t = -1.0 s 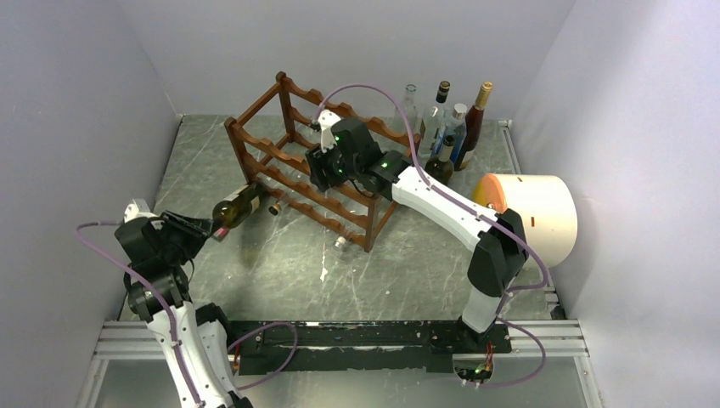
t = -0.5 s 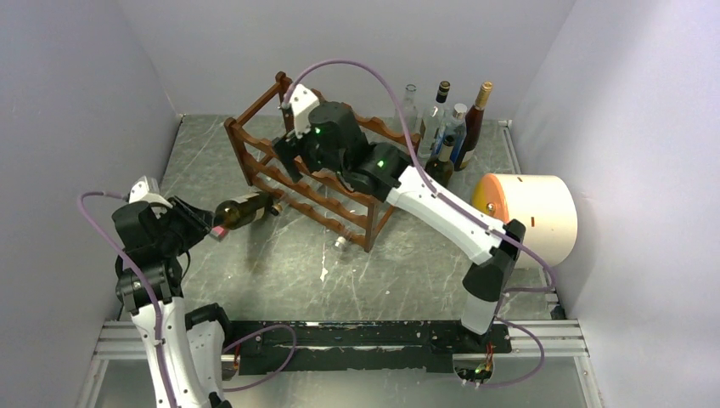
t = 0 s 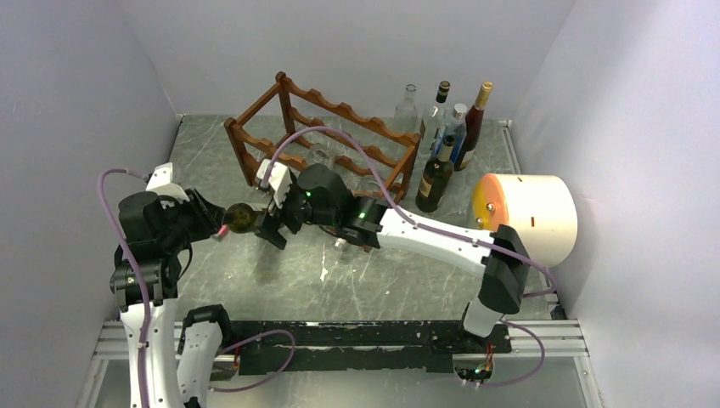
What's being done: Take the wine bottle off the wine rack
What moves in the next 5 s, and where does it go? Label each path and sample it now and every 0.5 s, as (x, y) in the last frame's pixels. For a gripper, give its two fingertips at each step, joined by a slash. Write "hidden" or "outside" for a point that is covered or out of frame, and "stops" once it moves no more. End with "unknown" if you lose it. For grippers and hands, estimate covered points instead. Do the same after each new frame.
dark green wine bottle: (246, 219) (244, 222) (243, 225) (258, 243) (302, 262) (363, 259) (410, 237) (425, 215) (425, 209) stops
robot's left gripper: (214, 211)/(224, 209) (219, 213)/(230, 212) (219, 213)/(230, 212) (197, 197)/(234, 196) (187, 198)/(226, 195) (195, 198)/(231, 193) (200, 197)/(235, 190) (202, 197)/(236, 191) (237, 185)/(269, 192) (228, 169)/(262, 184) (216, 143)/(251, 155)
robot's right gripper: (255, 232)/(270, 198) (227, 239)/(235, 209) (222, 225)/(225, 215) (235, 226)/(240, 217) (280, 230)/(285, 221) (345, 238)/(352, 229) (392, 202)/(401, 197) (430, 169)/(440, 169) (433, 171)/(443, 172) (432, 172)/(446, 173) (428, 156)/(467, 158)

